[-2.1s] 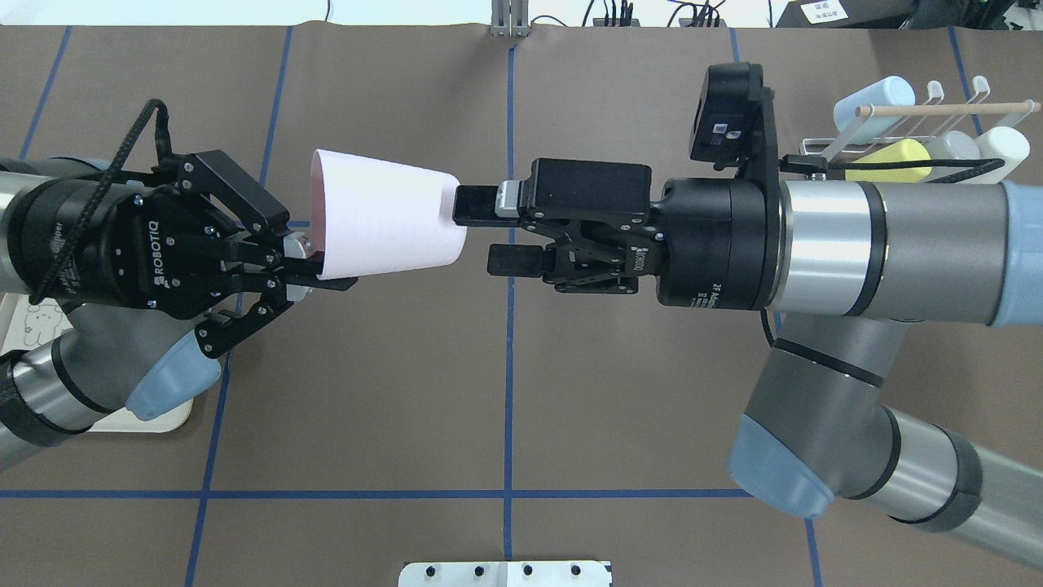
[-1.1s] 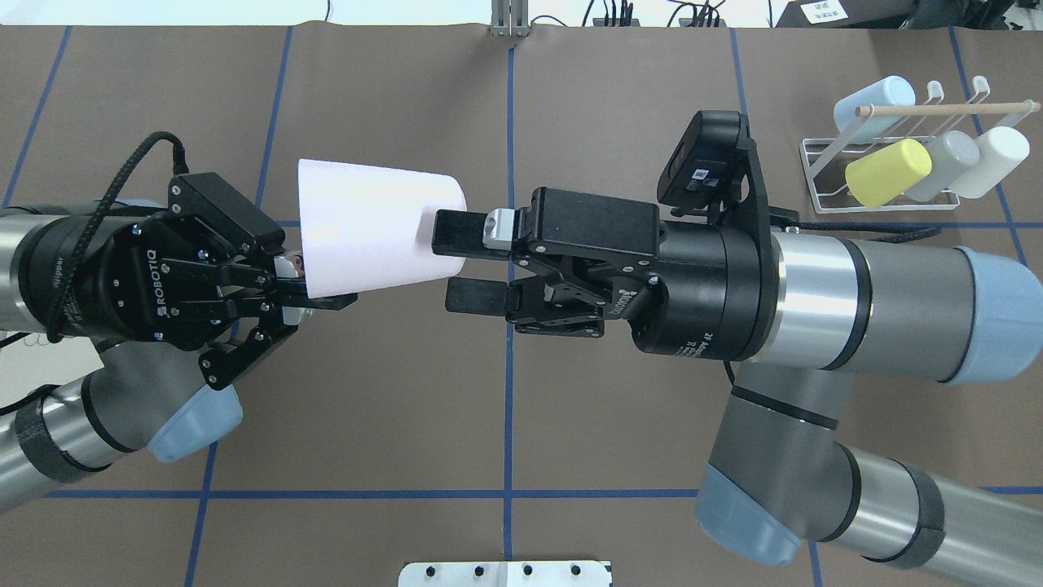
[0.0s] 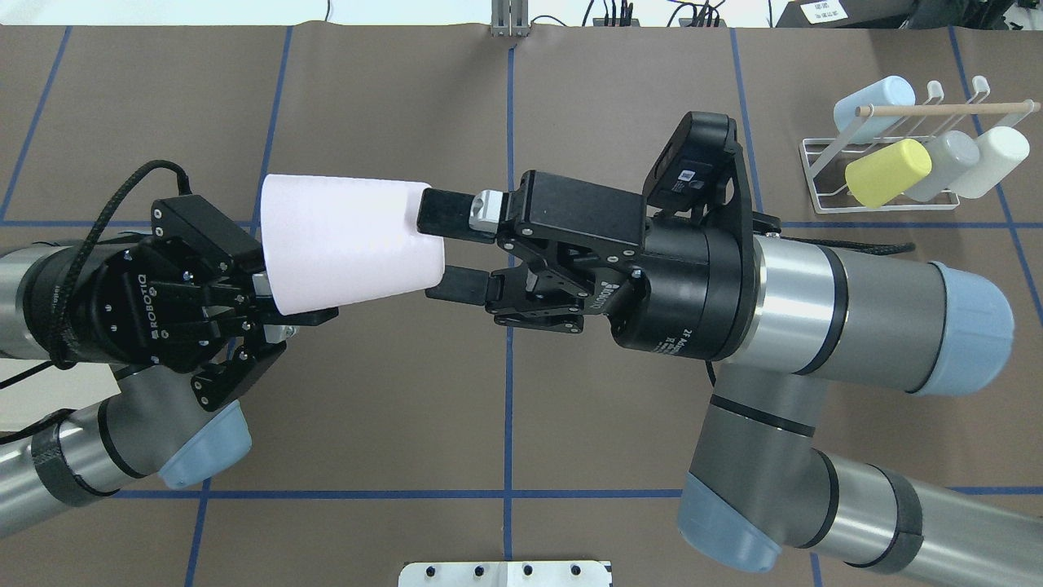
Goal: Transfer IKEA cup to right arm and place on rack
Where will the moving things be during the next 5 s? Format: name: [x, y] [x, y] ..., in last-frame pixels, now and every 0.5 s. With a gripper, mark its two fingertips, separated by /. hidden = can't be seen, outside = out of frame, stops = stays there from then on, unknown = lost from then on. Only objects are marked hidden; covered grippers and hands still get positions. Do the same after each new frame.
pink plastic cup: [349, 241] [358, 247] [359, 250] [362, 251] [355, 252] [352, 250] [373, 225] [459, 178] [613, 123] [767, 67] [857, 51]
robot's left gripper: [328, 311]/[327, 307] [336, 316]/[335, 312] [337, 317]/[336, 313] [338, 319]/[337, 314] [338, 321]/[337, 317] [339, 339]/[332, 298] [278, 354]/[240, 232] [254, 283]/[248, 202] [186, 194]/[211, 146] [132, 156]/[176, 126] [73, 139]/[135, 130]
robot's right gripper: [419, 213]/[426, 276] [413, 206]/[420, 272] [407, 203]/[416, 267] [401, 196]/[410, 258] [394, 201]/[402, 254] [393, 201]/[401, 251] [426, 163]/[430, 215] [592, 131]/[594, 164] [700, 86]/[721, 105] [772, 41]/[811, 48] [852, 27]/[902, 20]

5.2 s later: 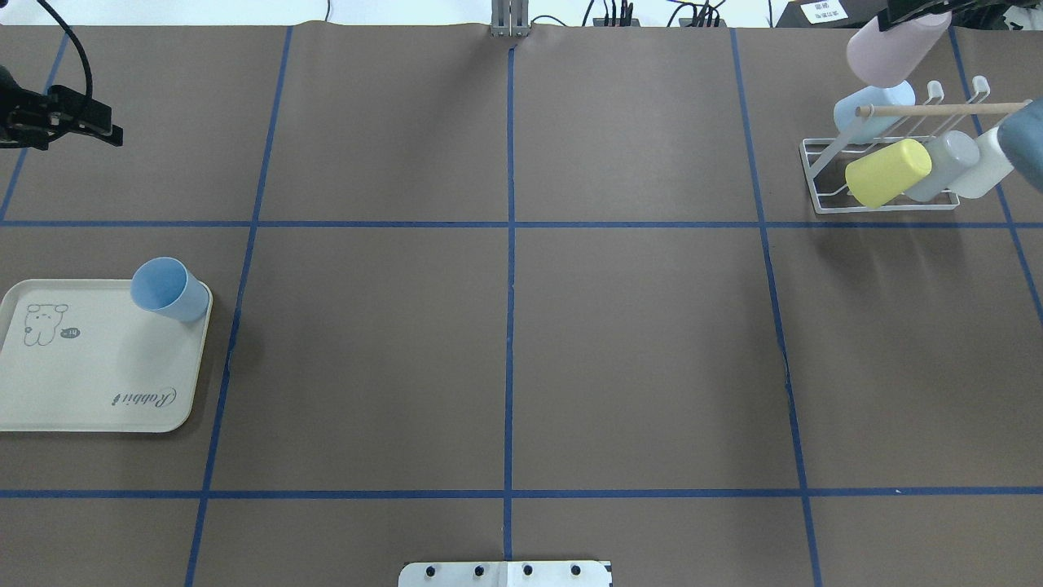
pink plastic cup: [895, 46] [930, 22] [952, 23] [957, 37] [955, 49] [954, 59] [954, 64] [955, 70] [952, 73] [928, 99] [923, 100]
robot's left gripper: [43, 142]/[113, 141] [16, 156]/[91, 158] [14, 158]/[90, 159] [13, 160]/[90, 160] [15, 162]/[90, 163] [18, 163]/[93, 163] [22, 165]/[97, 166] [24, 165]/[99, 166] [32, 170]/[106, 169] [29, 176]/[103, 177] [25, 195]/[95, 199]
robot's right gripper: [893, 21]/[942, 12] outside [946, 2]/[987, 1] [947, 18]/[988, 17] [941, 31]/[981, 29] [940, 42]/[979, 39] [938, 44]/[977, 41] [941, 53]/[980, 51] [938, 55]/[976, 54] [926, 58]/[980, 55] [913, 47]/[967, 44]

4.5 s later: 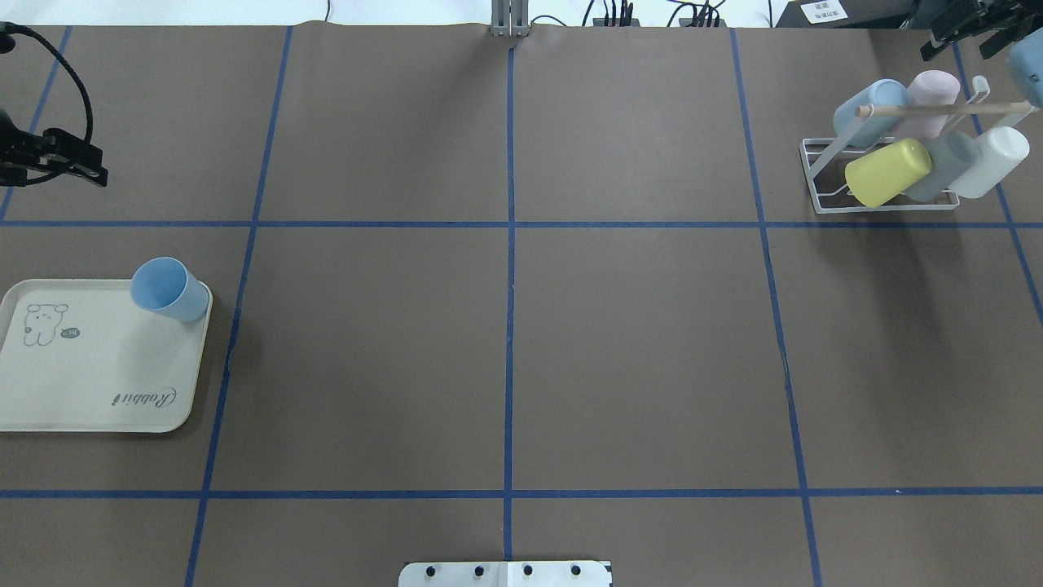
light blue plastic cup: [169, 289] [169, 289] [169, 289] [169, 289] [168, 284] [214, 278] [292, 271] [369, 264] [405, 253] [412, 225] [388, 190]
cream rabbit-print tray: [96, 355] [96, 355] [96, 355] [96, 355] [110, 355] stops
robot's left gripper: [28, 177]/[102, 178] [26, 196]/[96, 200] [99, 267]/[159, 271] [115, 289]/[163, 292] [150, 302]/[158, 302] [147, 253]/[149, 253] [246, 245]/[249, 244] [377, 284]/[380, 283] [415, 281]/[417, 279] [399, 257]/[400, 254] [376, 238]/[377, 234]
robot's right gripper: [925, 57]/[979, 55] [912, 45]/[966, 42] [904, 30]/[959, 29] [905, 33]/[960, 32] [900, 30]/[954, 32] [860, 53]/[915, 64] [792, 90]/[851, 108] [668, 145]/[725, 172] [595, 168]/[639, 212] [564, 192]/[599, 234] [518, 212]/[542, 254]

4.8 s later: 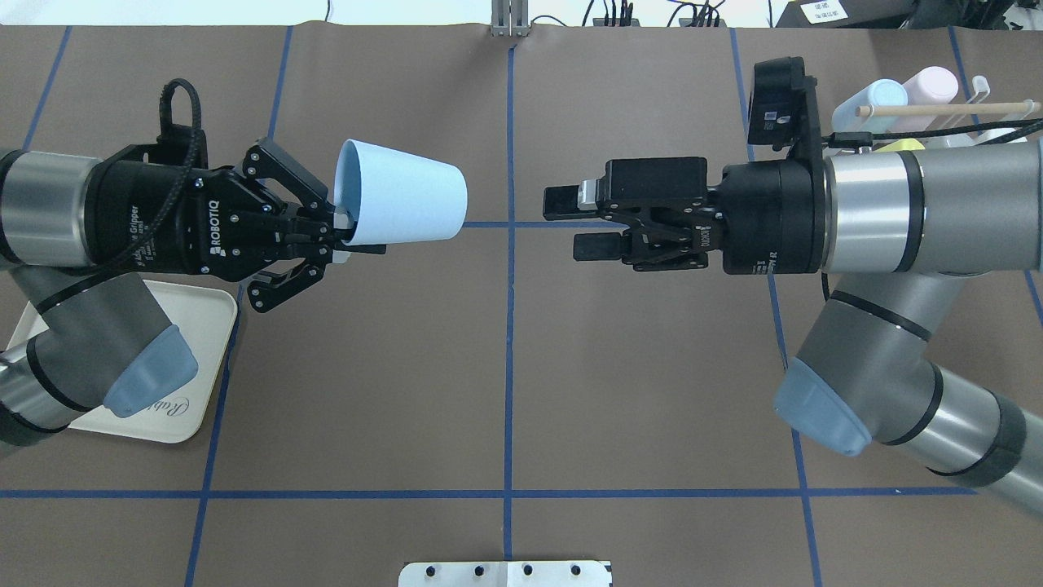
light blue plastic cup: [401, 196] [367, 181] [334, 165] [301, 150] [315, 162] [331, 173] [346, 199] [353, 210] [354, 215] [356, 217] [408, 180]
robot's left gripper: [389, 242]/[389, 238] [342, 234]/[341, 229] [310, 230]/[310, 225] [299, 216]/[298, 210] [314, 214]/[313, 209] [330, 231]/[329, 225] [344, 260]/[343, 254] [353, 278]/[353, 272] [357, 284]/[356, 278] [356, 328]/[352, 256] [293, 371]/[284, 229]
robot's right gripper: [545, 206]/[573, 246] [467, 211]/[491, 261] [404, 210]/[432, 267] [393, 191]/[419, 254] [384, 179]/[410, 246] [381, 177]/[406, 244] [380, 178]/[406, 244] [379, 176]/[405, 243] [373, 181]/[396, 236] [372, 178]/[392, 228] [399, 152]/[414, 205]

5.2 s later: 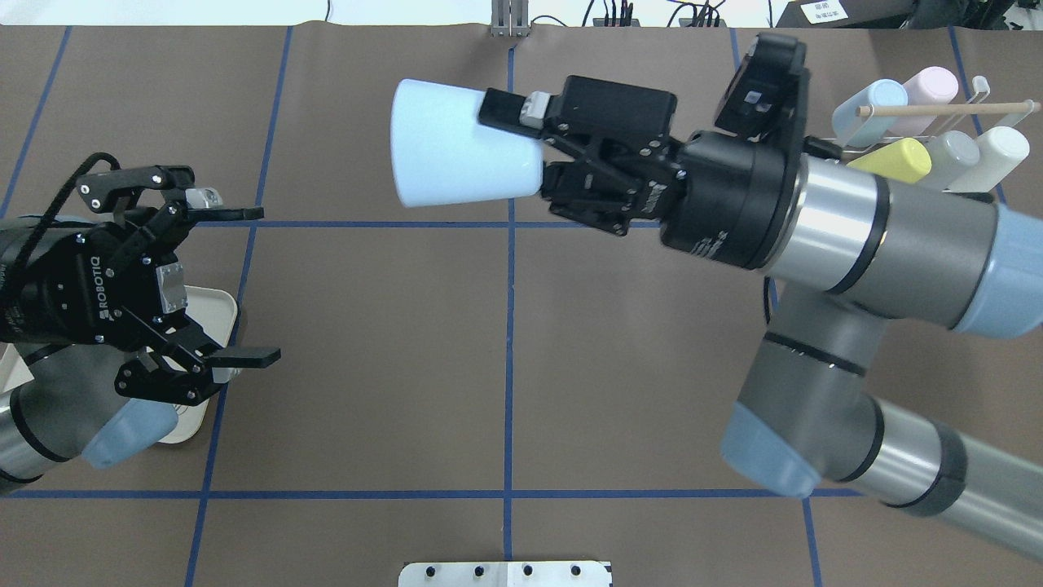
light blue plastic cup: [464, 143] [691, 69] [833, 37] [969, 37] [1018, 36] [1018, 38] [1012, 49] [1006, 60] [1000, 72] [994, 84] [972, 103]
robot's left gripper: [278, 355]/[260, 223] [301, 317]/[283, 220] [303, 289]/[295, 218] [259, 226]/[270, 177] [149, 151]/[181, 122] [39, 135]/[86, 126] outside/[38, 138] stops
robot's right gripper: [476, 111]/[484, 163] [705, 39]/[720, 69] [853, 2]/[889, 16] [979, 18]/[1030, 16] [1025, 22]/outside [1007, 8]/outside [993, 31]/[1037, 27] [992, 48]/[1035, 44] [981, 63]/[1023, 58] [970, 78]/[1011, 73] [962, 77]/[1020, 71]

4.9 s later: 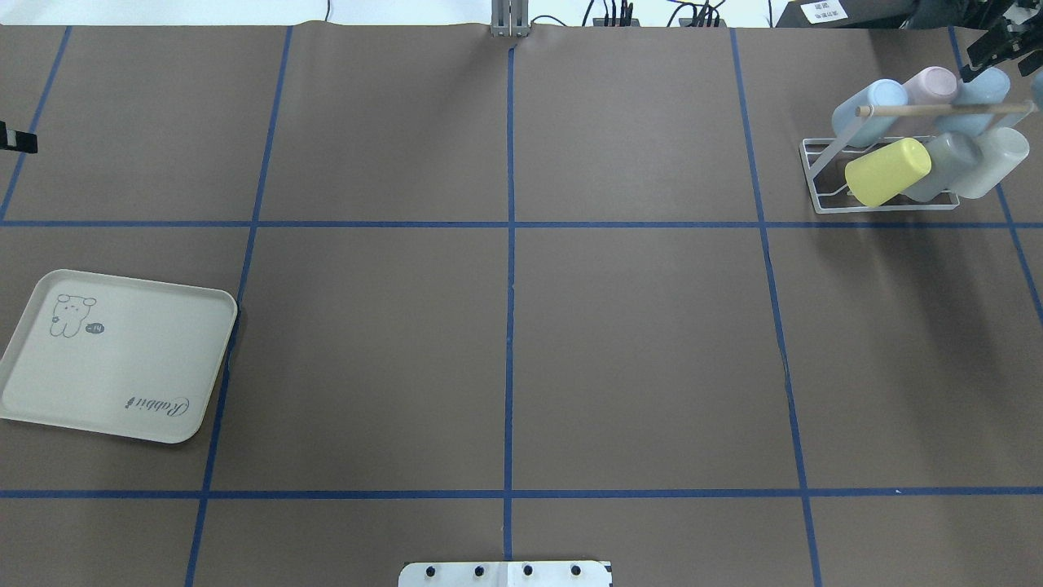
robot's left gripper: outside/[35, 143] outside/[18, 143] outside outside outside outside outside outside outside outside outside
robot's right gripper: [963, 78]/[1020, 71] [959, 61]/[1017, 54] [1012, 88]/outside outside outside outside outside outside outside outside outside

